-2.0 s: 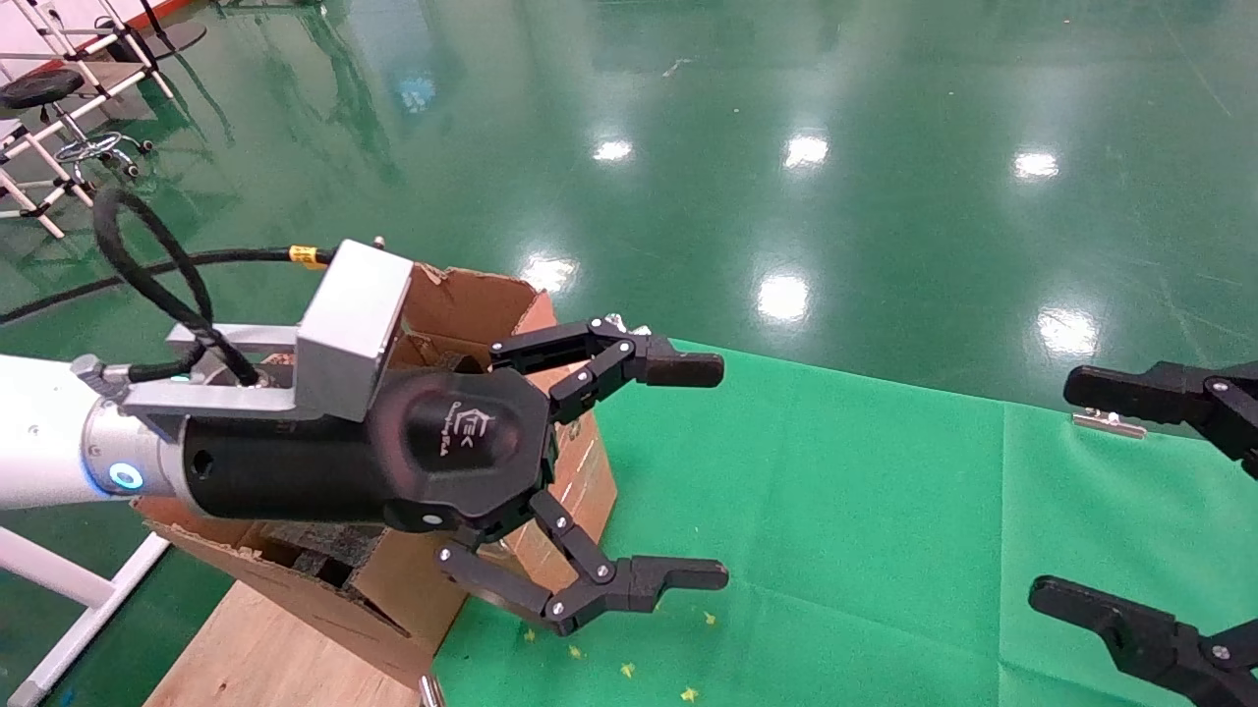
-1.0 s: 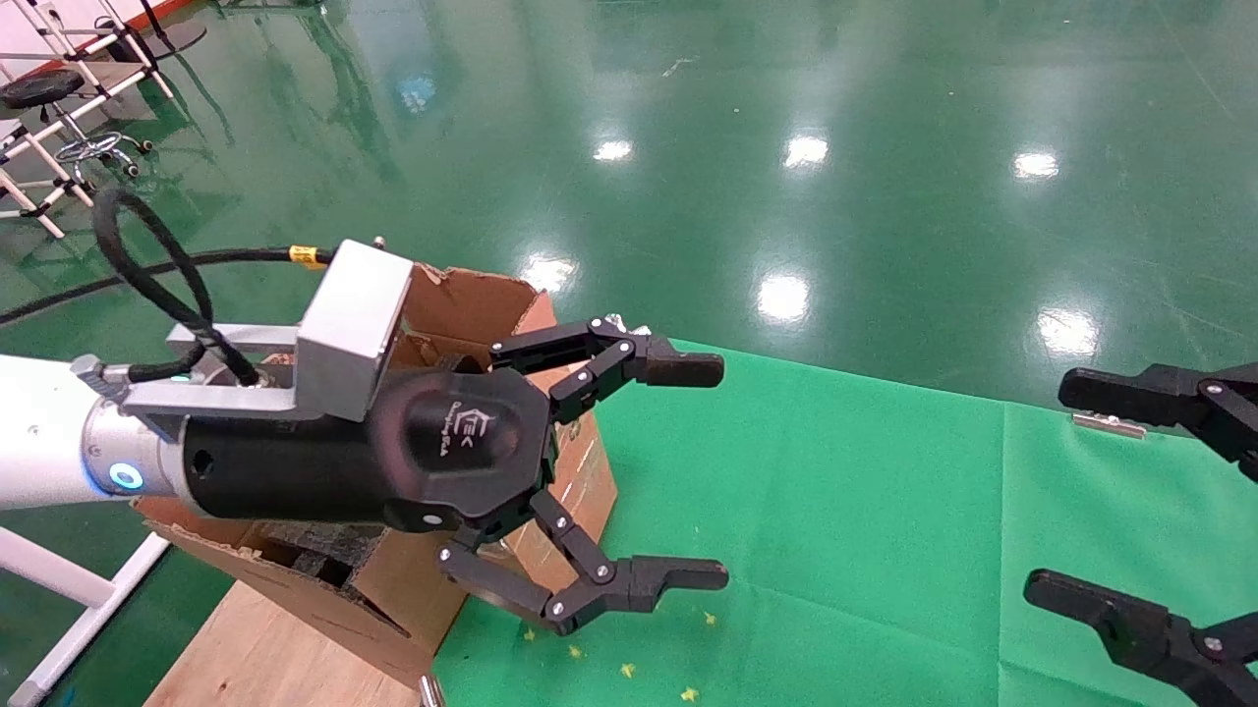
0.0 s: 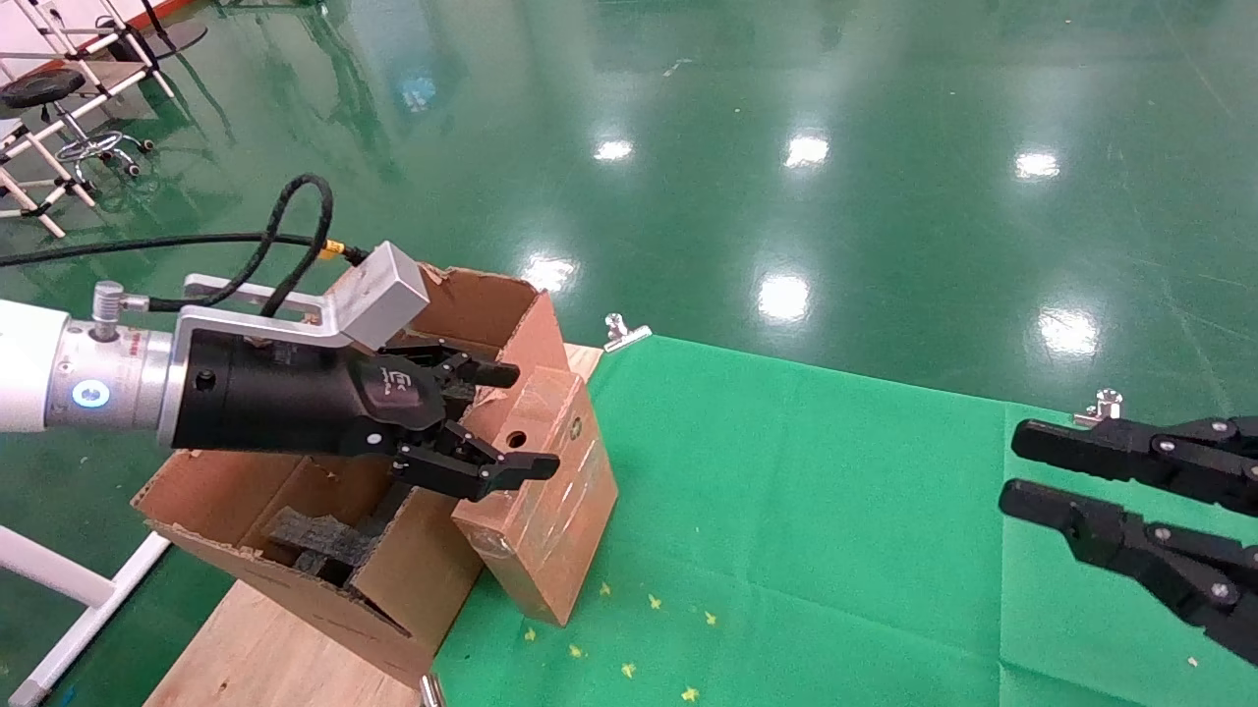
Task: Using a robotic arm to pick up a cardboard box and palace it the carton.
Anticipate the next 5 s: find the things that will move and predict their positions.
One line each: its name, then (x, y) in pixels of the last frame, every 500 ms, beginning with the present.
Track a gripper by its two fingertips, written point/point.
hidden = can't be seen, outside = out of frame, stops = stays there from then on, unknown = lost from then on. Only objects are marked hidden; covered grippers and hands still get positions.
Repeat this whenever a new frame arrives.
small taped cardboard box: (535, 493) (535, 493) (535, 493) (535, 493) (535, 493) (535, 493) (536, 496) (549, 457) (489, 342) (303, 224) (263, 363)
robot's left gripper: (564, 487)/(544, 400) (559, 470)/(530, 398) (565, 451)/(521, 400) (565, 484)/(520, 437) (560, 499)/(516, 451) (559, 498)/(517, 452) (557, 492)/(528, 461) (556, 469)/(543, 454) (526, 271)/(515, 261) (327, 210)/(316, 202) (270, 328)/(259, 321)

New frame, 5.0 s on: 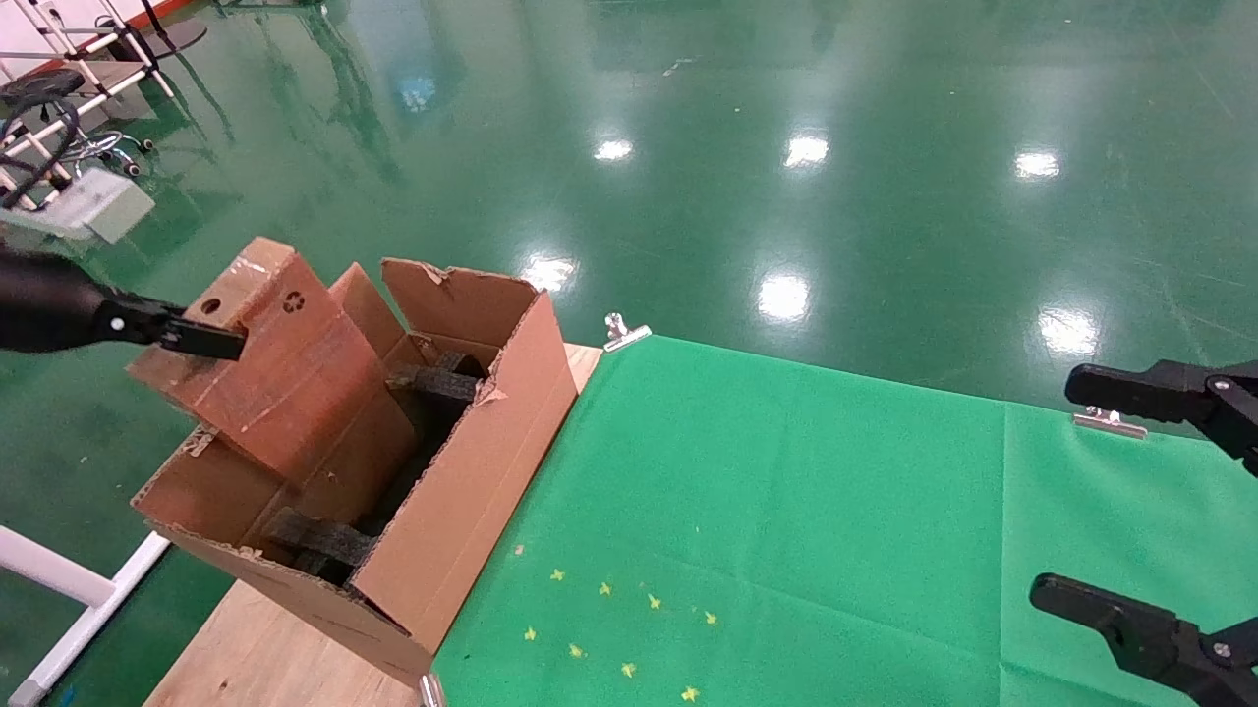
small taped cardboard box: (263, 363) (281, 409) (293, 420) (299, 402) (304, 424) (317, 444) (316, 449) (325, 456) (335, 462) (342, 466) (358, 477)
robot's left gripper: (270, 328)/(259, 321) (267, 376)/(257, 371) (278, 390)/(267, 385) (288, 372)/(278, 367) (294, 404)/(285, 400) (313, 434)/(304, 430) (319, 444)/(310, 440) (328, 451)/(320, 447) (348, 465)/(340, 462) (355, 469)/(346, 465) (356, 464)/(337, 455)

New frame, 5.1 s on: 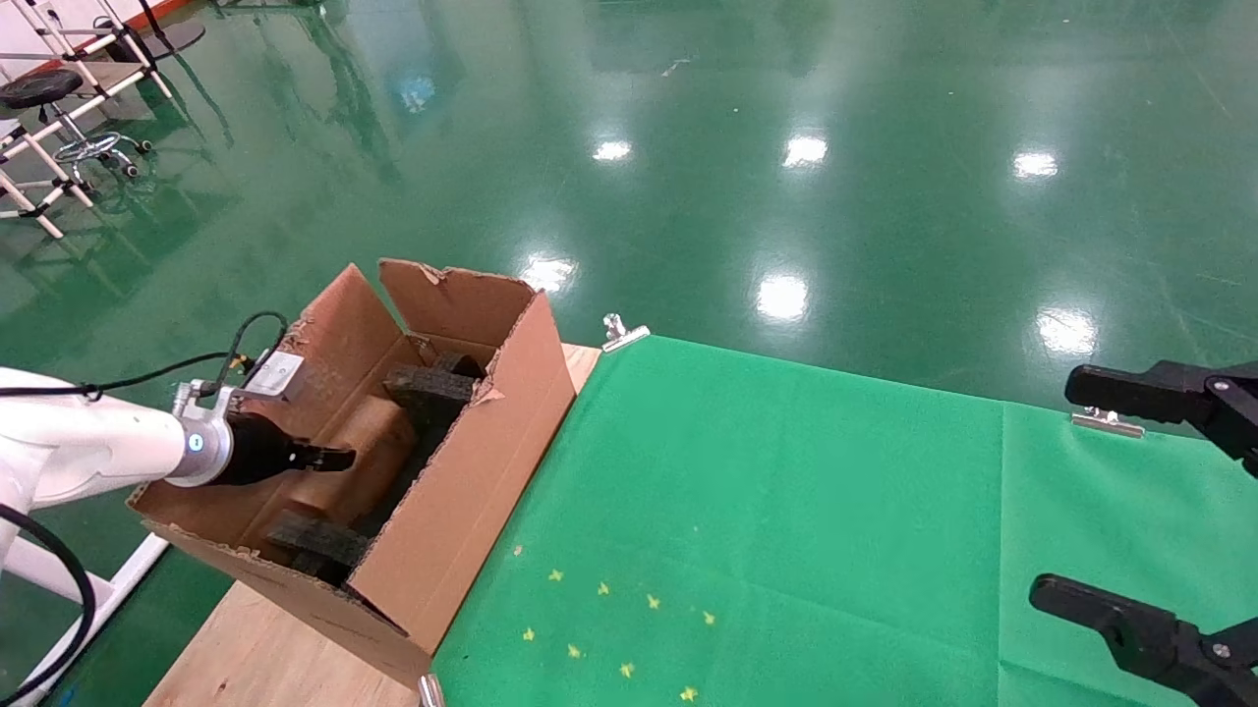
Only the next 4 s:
robot's left gripper: (357, 462)/(335, 452) (376, 437)/(333, 421) (429, 327)/(380, 320) (500, 244)/(470, 254) (526, 245)/(500, 245) (576, 287)/(550, 253) (631, 364)/(611, 287) (687, 501)/(681, 363) (724, 651)/(733, 455)

